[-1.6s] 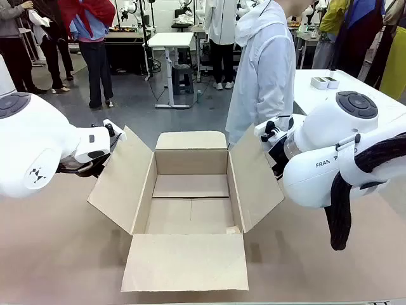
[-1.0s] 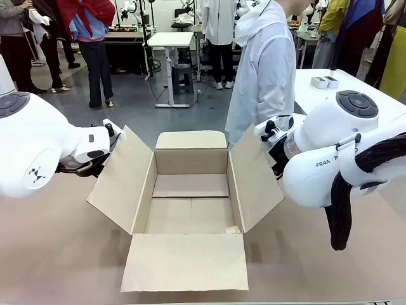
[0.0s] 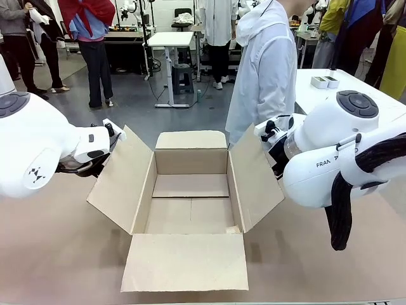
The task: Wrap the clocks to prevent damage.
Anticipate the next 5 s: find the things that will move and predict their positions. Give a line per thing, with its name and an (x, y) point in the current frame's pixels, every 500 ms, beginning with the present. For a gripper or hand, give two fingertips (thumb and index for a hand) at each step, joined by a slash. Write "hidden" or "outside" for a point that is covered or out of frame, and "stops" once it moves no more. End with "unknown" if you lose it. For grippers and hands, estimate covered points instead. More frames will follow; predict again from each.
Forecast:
small white clock: (319, 83) (319, 83) (319, 83) (319, 83) hidden (319, 83) (324, 81) (340, 91) (347, 100) stops
hand on the right: outside outside outside outside outside outside (324, 79)/(334, 78) (333, 93)/(346, 89) (337, 101)/(353, 97) (334, 93)/(347, 88) (325, 78)/(336, 74)
robot's left gripper: (124, 189)/(103, 175) (92, 152)/(69, 137) (95, 115)/(70, 94) (101, 114)/(77, 92) (101, 114)/(77, 92) (83, 96)/(63, 80) (92, 97)/(74, 83) (60, 72)/(59, 64) (20, 90)/(21, 87) (10, 92)/(22, 91) outside/(3, 98)
robot's right gripper: (280, 172)/(259, 187) (299, 145)/(276, 159) (317, 91)/(286, 112) (313, 78)/(280, 100) (315, 84)/(283, 105) (323, 87)/(294, 99) (318, 84)/(292, 95) (338, 77)/(331, 78) (379, 94)/(380, 90) (383, 94)/(392, 91) outside

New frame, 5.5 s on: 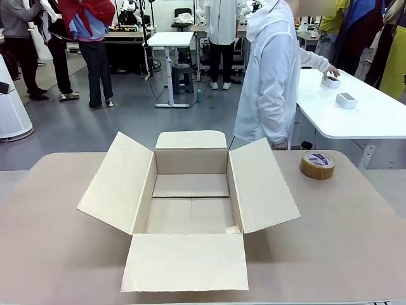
small white clock: (331, 82) (331, 81) (335, 79) (353, 81) (362, 95) (360, 100) (360, 100) (360, 100) (360, 100) hidden hidden
hand on the left: (287, 152)/(283, 160) (287, 153)/(283, 160) (289, 155)/(285, 162) (291, 159)/(287, 166) outside (291, 157)/(288, 164) (308, 111)/(307, 118) (332, 114)/(334, 121) (331, 107)/(337, 111) outside outside
hand on the right: (325, 79)/(336, 77) (327, 81)/(337, 78) (330, 79)/(341, 75) (347, 82)/(359, 77) (354, 95)/(367, 91) (353, 93)/(363, 90) (313, 86)/(320, 85) (299, 91)/(301, 89) (300, 85)/(304, 83) (306, 79)/(312, 77) (312, 73)/(319, 70)
robot's left gripper: outside/(8, 89) outside/(8, 93) outside/(8, 92) outside/(8, 93) outside/(8, 93) outside/(10, 95) (5, 97)/(8, 96) (6, 94)/(6, 94) (51, 97)/(51, 97) (67, 124)/(67, 124) (68, 120)/(68, 120)
robot's right gripper: (405, 80)/outside outside (405, 82)/outside (405, 82)/outside (404, 82)/outside (405, 85)/outside (404, 88)/(404, 88) (394, 90)/(394, 90) (318, 120)/(318, 120) (302, 158)/(302, 158) (301, 155)/(301, 155)

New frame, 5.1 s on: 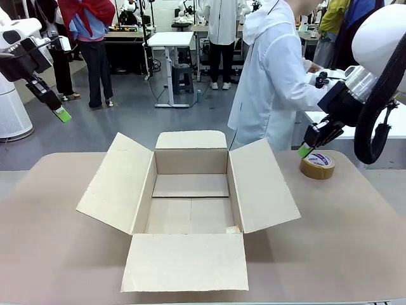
bubble wrap: (354, 102) (355, 105) (356, 107) (357, 108) (357, 107) (351, 104) (347, 103) (346, 103) (346, 103) (346, 103) hidden
hand on the left: outside (378, 108)/(381, 113) (386, 109)/(388, 115) (401, 109)/(405, 114) (397, 111)/(401, 116) outside outside (364, 115)/(364, 121) (363, 116)/(363, 123) (363, 114)/(362, 121) outside
robot's left gripper: (68, 120)/(68, 120) (104, 117)/(104, 117) (126, 147)/(126, 147) (121, 164)/(120, 164) (110, 174)/(110, 174) (121, 190)/(121, 190) stops
robot's right gripper: (301, 155)/(300, 155) (261, 150)/(260, 150) (247, 165)/(247, 165) (256, 179)/(255, 179) (265, 189)/(265, 189) (254, 197)/(254, 197) stops

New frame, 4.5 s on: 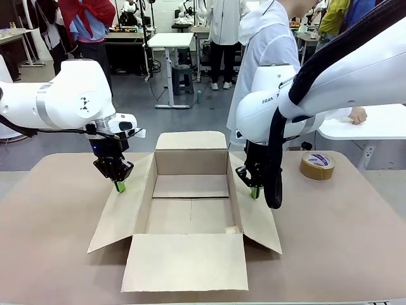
hand on the left: (363, 114)/(362, 121) outside outside outside outside outside outside outside outside outside (342, 105)/(344, 110)

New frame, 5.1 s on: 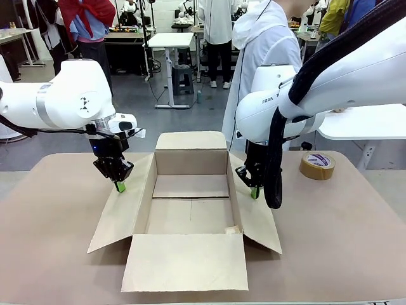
bubble wrap: hidden hidden hidden hidden hidden hidden hidden hidden (204, 119) (197, 154) (190, 198)
hand on the left: (342, 105)/(344, 110) (338, 107)/(341, 111) (336, 107)/(339, 112) (336, 107)/(339, 112) outside outside outside (229, 103)/(228, 110) (198, 104)/(191, 112) (185, 141)/(175, 150) (176, 188)/(165, 198)
hand on the right: outside outside outside outside outside outside outside outside (216, 105)/(225, 119) (207, 137)/(220, 153) (196, 177)/(213, 196)

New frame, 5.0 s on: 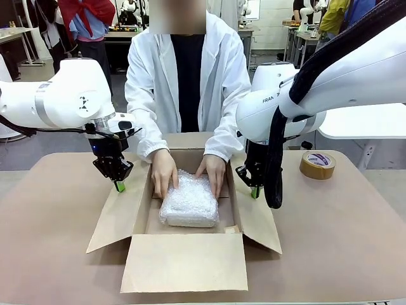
robot's left gripper: (122, 190)/(122, 190) (122, 190)/(122, 190) (122, 190)/(122, 190) (97, 165)/(97, 165) (67, 153)/(67, 153) (63, 158)/(63, 158) (17, 156)/(18, 156) (19, 159)/(19, 159) (31, 153)/(31, 153) (34, 153)/(34, 153) (43, 170)/(43, 170)
robot's right gripper: (255, 196)/(254, 196) (255, 196)/(254, 196) (255, 196)/(255, 196) (287, 175)/(287, 175) (315, 155)/(315, 156) (311, 160)/(311, 160) (327, 160)/(327, 160) (327, 160)/(327, 160) (332, 163)/(332, 163) (325, 161)/(325, 162) (326, 158)/(326, 158)

